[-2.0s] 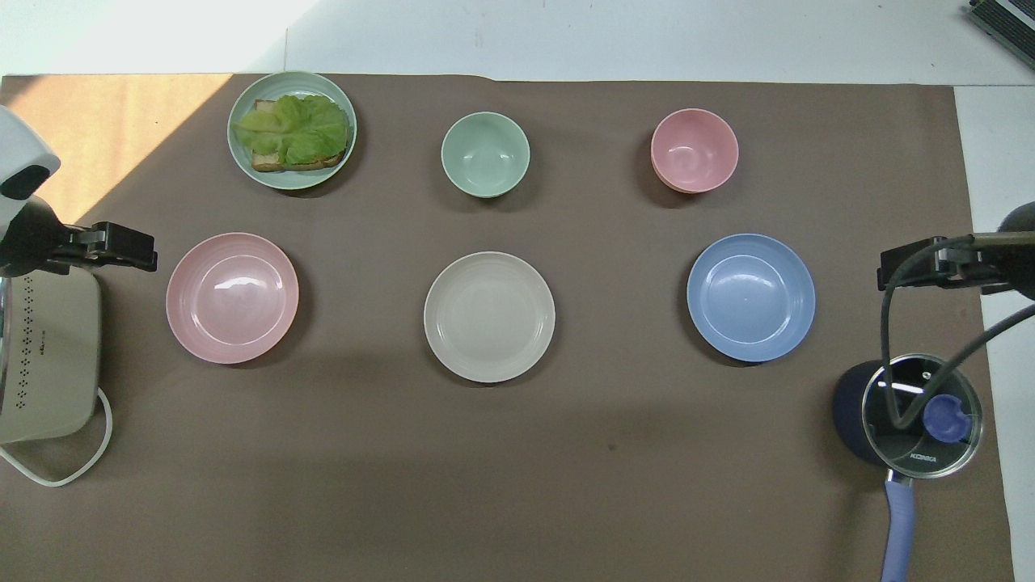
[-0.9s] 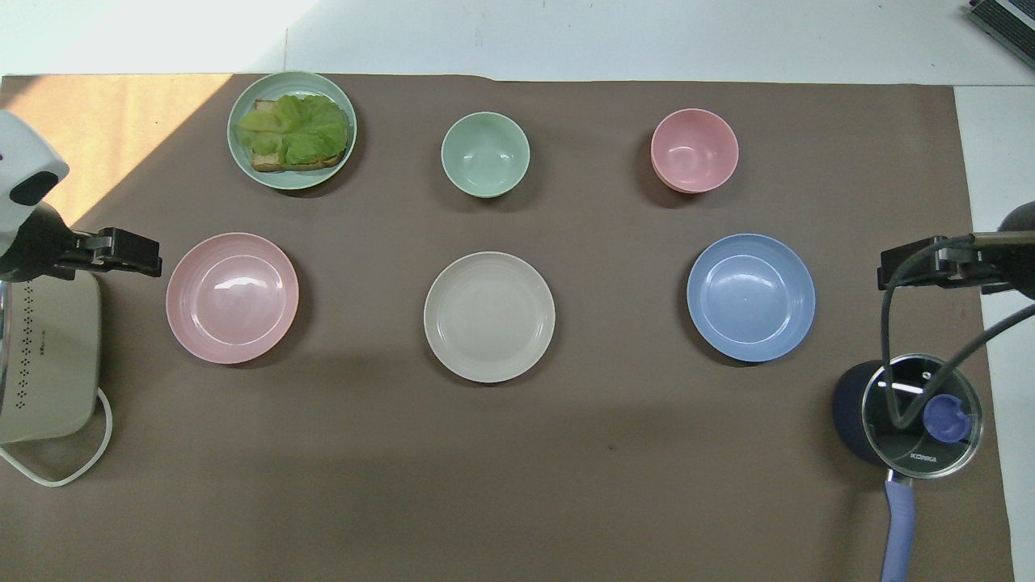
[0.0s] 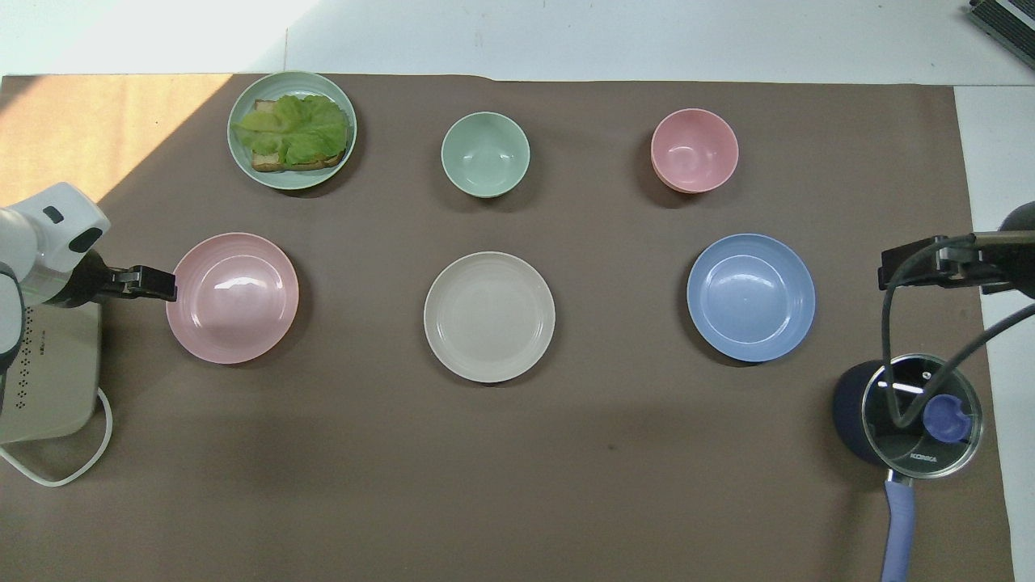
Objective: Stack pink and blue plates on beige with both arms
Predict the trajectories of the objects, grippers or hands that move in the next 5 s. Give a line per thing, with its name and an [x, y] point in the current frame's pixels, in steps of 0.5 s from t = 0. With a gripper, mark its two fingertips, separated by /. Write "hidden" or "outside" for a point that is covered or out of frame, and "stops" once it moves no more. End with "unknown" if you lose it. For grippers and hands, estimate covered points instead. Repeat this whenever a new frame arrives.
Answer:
pink plate: [233, 297] [233, 297] [233, 297] [236, 321] [257, 304] [400, 305] [467, 317] [487, 315] stops
robot's left gripper: [169, 292]/[104, 295] [193, 303]/[135, 308] [195, 316]/[161, 319] [174, 327]/[169, 327] [165, 312]/[162, 313] [332, 316]/[329, 317] [402, 327]/[398, 328] [411, 306]/[362, 319] [268, 260]/[198, 268] [152, 249]/[69, 257] [150, 254]/[67, 262]
robot's right gripper: [984, 282]/[885, 279] [985, 282]/[887, 279] [987, 282]/[888, 279] [989, 282]/[890, 278] [990, 283]/[891, 279] [990, 283]/[892, 279] [992, 284]/[894, 280] [998, 284]/[900, 280] [1014, 274]/[919, 273] [930, 260]/[855, 261] [882, 272]/[824, 271]

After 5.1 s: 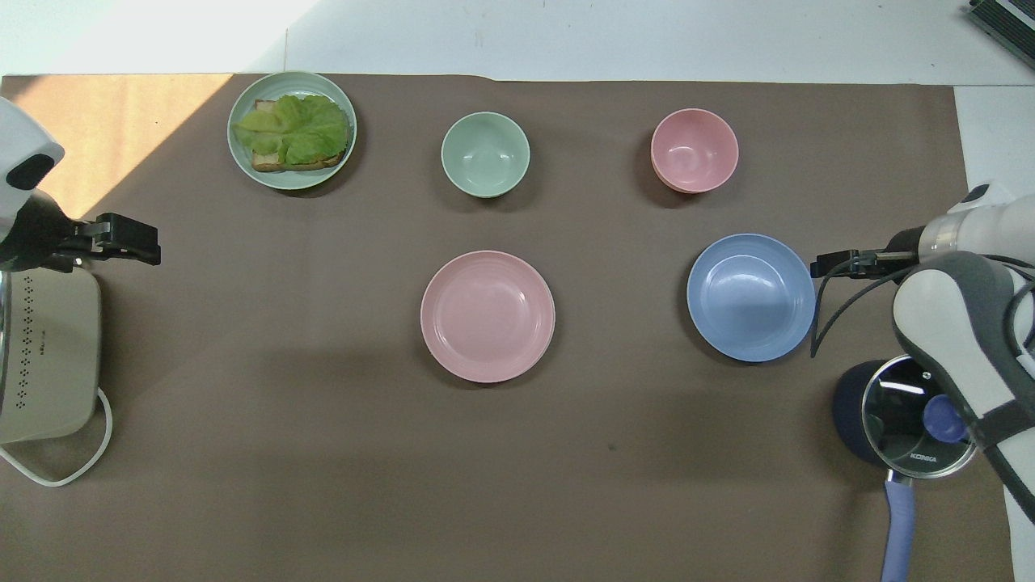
blue plate: [750, 297] [750, 297] [746, 292] [722, 280] [674, 266] [548, 267] [493, 288] [486, 299] [489, 310] stops
robot's right gripper: [876, 274]/[819, 273] [838, 284]/[796, 280] [815, 296]/[790, 292] [802, 285]/[800, 284] [757, 275]/[755, 274] [616, 281]/[614, 280] [561, 300]/[559, 300] [553, 306]/[551, 306] [560, 314]/[557, 314] [582, 317]/[543, 315] [738, 255]/[672, 243]

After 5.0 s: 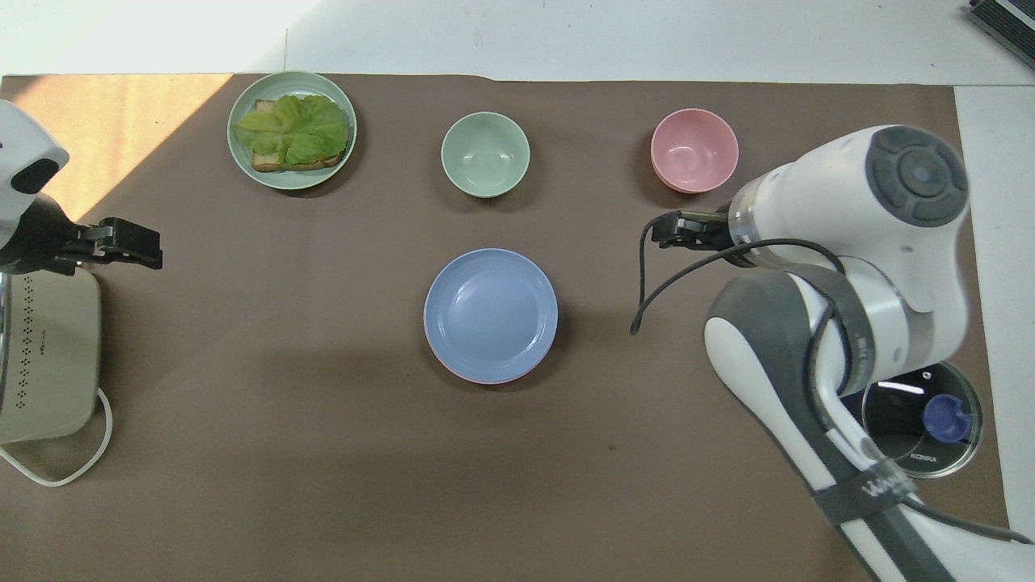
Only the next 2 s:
robot's right gripper: [734, 256]/[668, 244] [896, 245]/[813, 235] [945, 262]/[852, 254] [961, 270]/[865, 262] [966, 275]/[870, 267]

